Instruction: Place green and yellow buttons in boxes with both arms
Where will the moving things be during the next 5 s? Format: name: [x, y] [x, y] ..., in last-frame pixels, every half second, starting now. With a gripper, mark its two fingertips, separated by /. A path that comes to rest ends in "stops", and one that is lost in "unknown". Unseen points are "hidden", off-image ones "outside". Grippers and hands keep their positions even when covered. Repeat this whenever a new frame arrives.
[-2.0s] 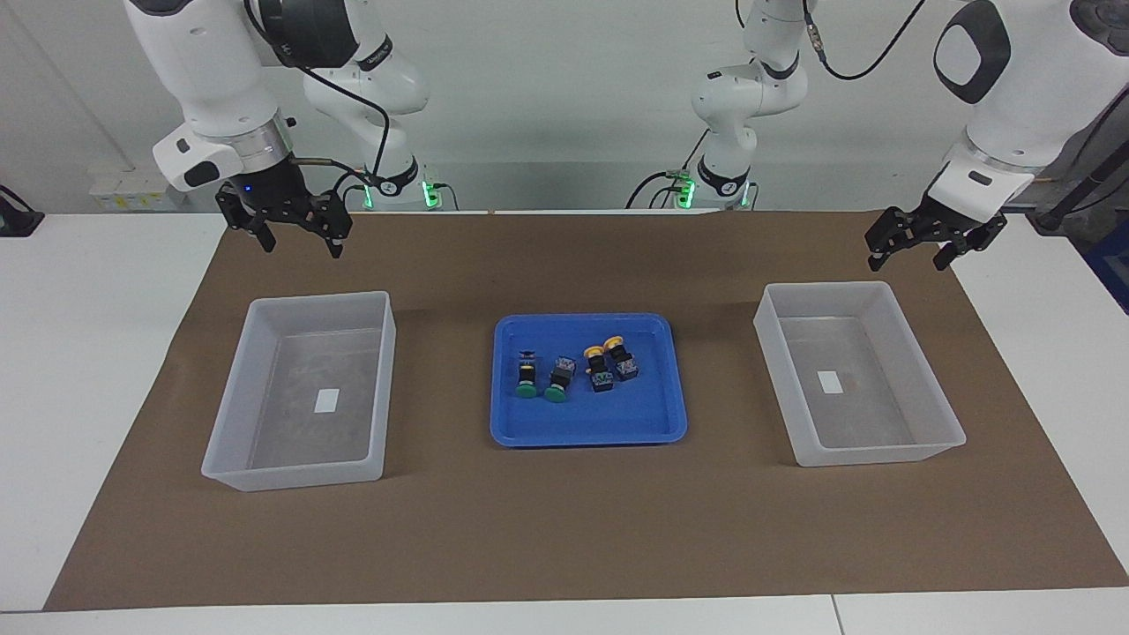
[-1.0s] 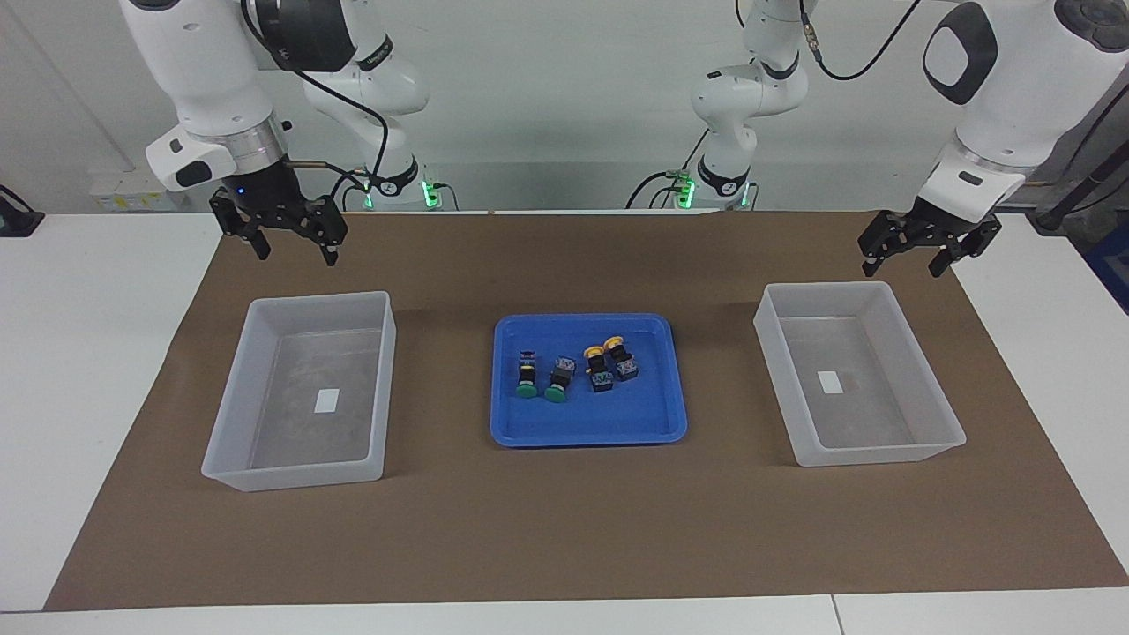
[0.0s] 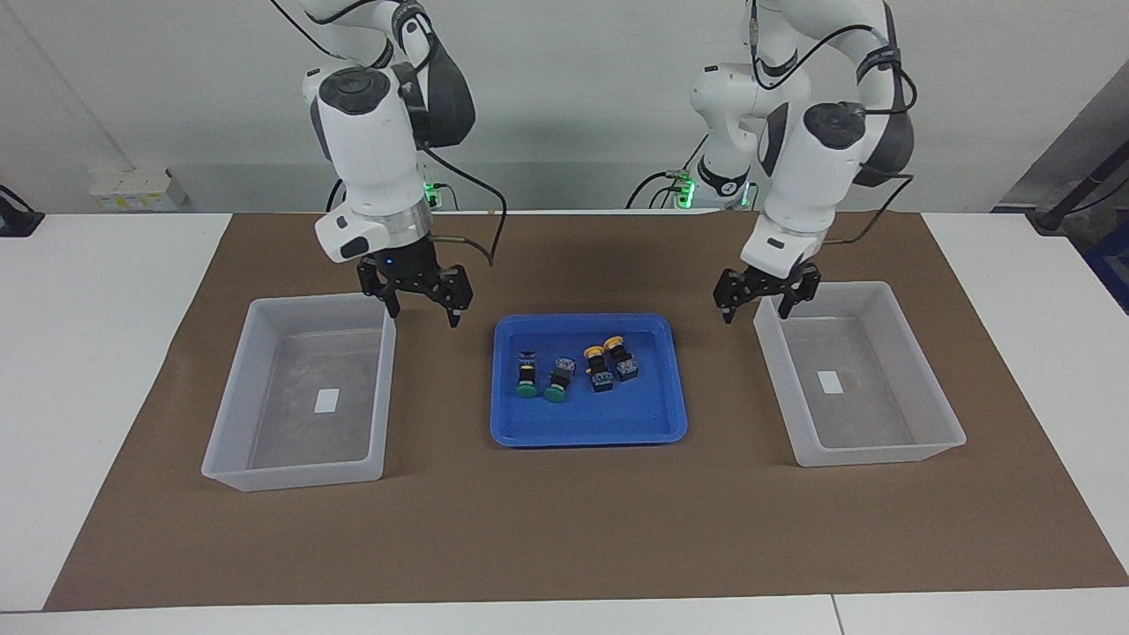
green push button: [526, 376] [526, 376] [526, 376] [526, 376] [526, 376] [527, 376] [494, 371] [382, 367] [308, 385] [290, 412] [293, 414]
robot's left gripper: [727, 322]/[778, 317] [663, 343]/[708, 336] [630, 372]/[666, 364] [615, 376]/[646, 368] [612, 376]/[634, 370] [615, 376]/[631, 372] [624, 378]/[630, 376] [630, 378]/[635, 376] [608, 374]/[638, 365] [603, 369]/[629, 362] [609, 368]/[628, 363]
robot's right gripper: [399, 315]/[454, 323] [478, 344]/[530, 350] [496, 355]/[544, 360] [506, 360]/[551, 362] [516, 367]/[546, 368] [520, 370]/[537, 371] [493, 364]/[509, 366] [374, 358]/[394, 360] [299, 378]/[318, 378] [288, 402]/[305, 403] [284, 402]/[308, 403]

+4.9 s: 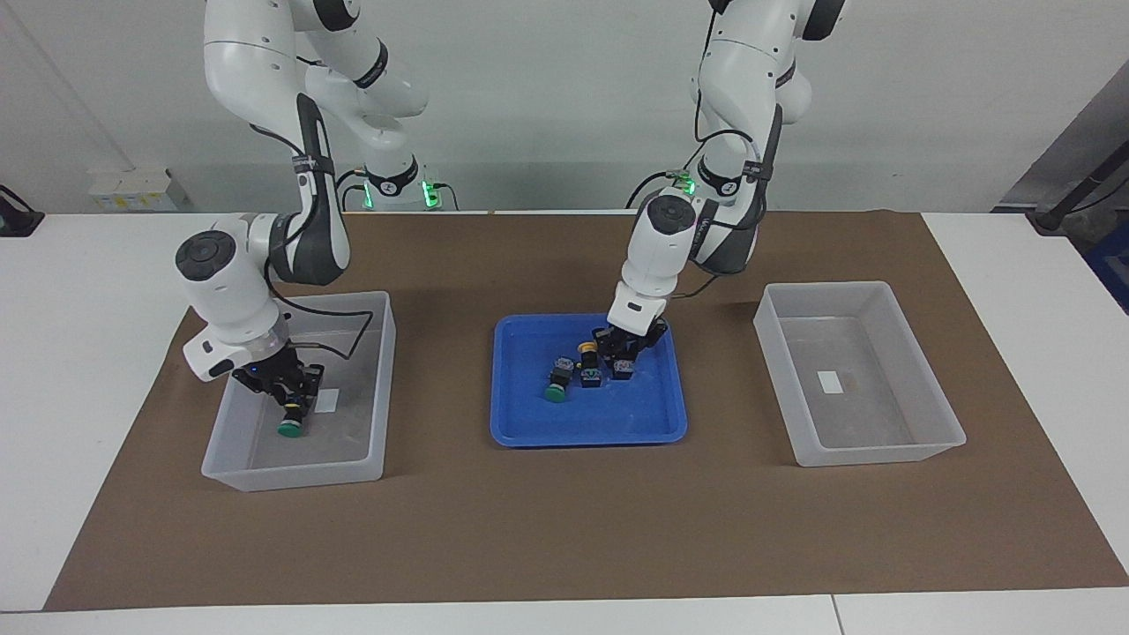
green push button: [559, 379] [559, 379] [559, 379] [559, 379] [559, 379] [559, 379] [559, 379] [559, 379] [545, 379] [493, 378] [396, 371]
yellow push button: [621, 358] [621, 358] [687, 363] [794, 367] [827, 369] [823, 369] stops
robot's left gripper: [609, 368]/[628, 363] [609, 368]/[629, 363] [661, 375]/[681, 368] [778, 373]/[800, 368] [818, 377]/[838, 372] [813, 373]/[834, 368] [813, 365]/[856, 356] [785, 350]/[831, 340] [722, 363]/[763, 348] [694, 360]/[727, 349] [631, 364]/[662, 355]
robot's right gripper: [284, 402]/[308, 403] [270, 399]/[314, 401] [296, 372]/[353, 374] [422, 352]/[473, 357] [509, 366]/[534, 368] [541, 367]/[565, 371] [545, 369]/[572, 373] [549, 374]/[576, 377] [551, 377]/[571, 380] [490, 371]/[512, 375] [388, 359]/[413, 363]

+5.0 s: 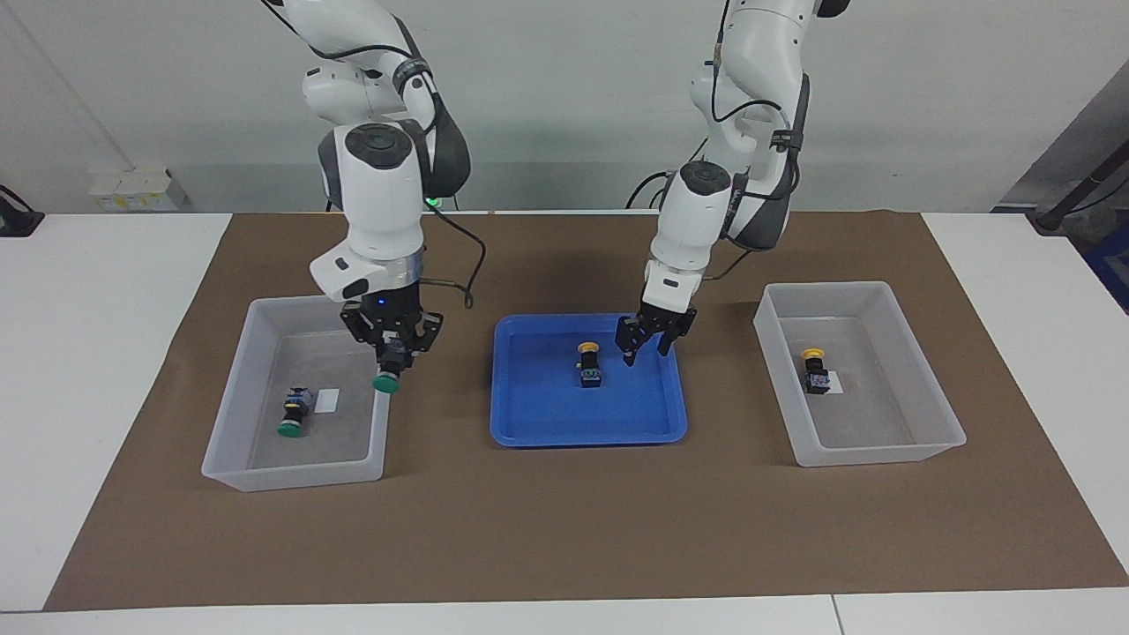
green push button: [388, 370] [324, 376] [321, 398] [314, 411] stops
yellow push button: [589, 363] [589, 363] [589, 363] [593, 363] [596, 364] [621, 370] [704, 360] [775, 350] [852, 353] [874, 366] [862, 370]
robot's left gripper: [629, 365]/[660, 356] [591, 372]/[623, 365] [578, 369]/[610, 364] [579, 370]/[601, 367] [579, 369]/[599, 367] [606, 376]/[626, 371] [695, 361]/[716, 355] [765, 349]/[787, 344] [838, 351]/[860, 348] [863, 366]/[885, 364] [855, 370]/[880, 368]
robot's right gripper: [382, 359]/[406, 363] [315, 367]/[341, 366] [314, 391]/[338, 388] [304, 406]/[327, 403] [292, 406]/[332, 401] [277, 380]/[332, 380] [277, 338]/[333, 342] [275, 275]/[333, 280] [282, 280]/[342, 283] stops

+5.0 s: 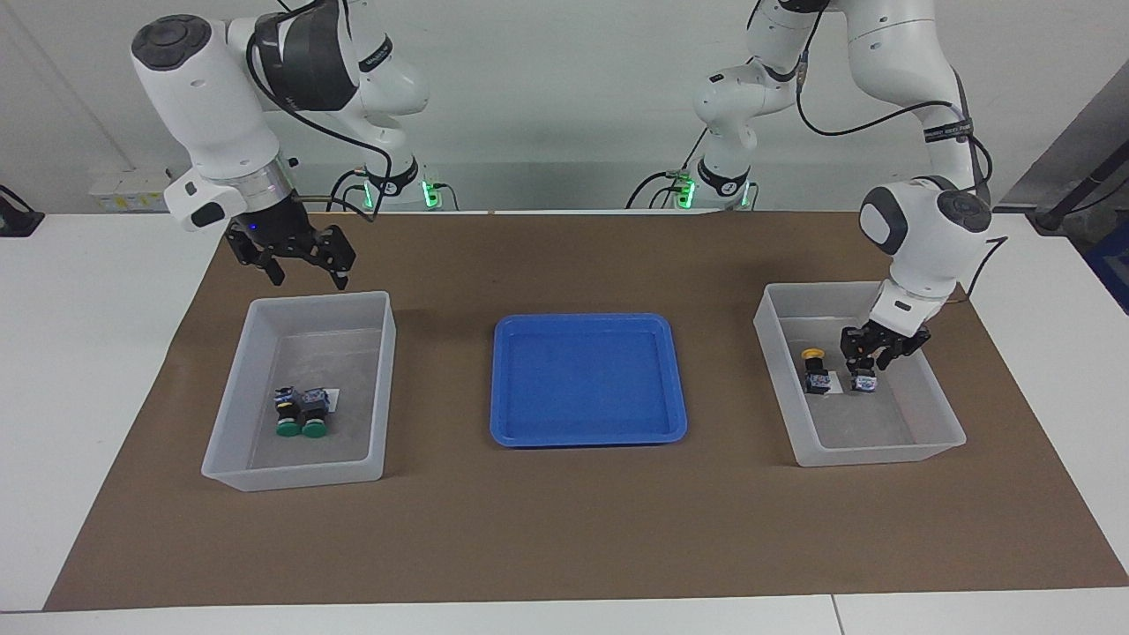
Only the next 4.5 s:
robot's left gripper: [854, 369]/[881, 368] [847, 360]/[895, 358] [846, 308]/[901, 309] [861, 248]/[923, 249] [861, 246]/[923, 247] [857, 246]/[917, 247] stops

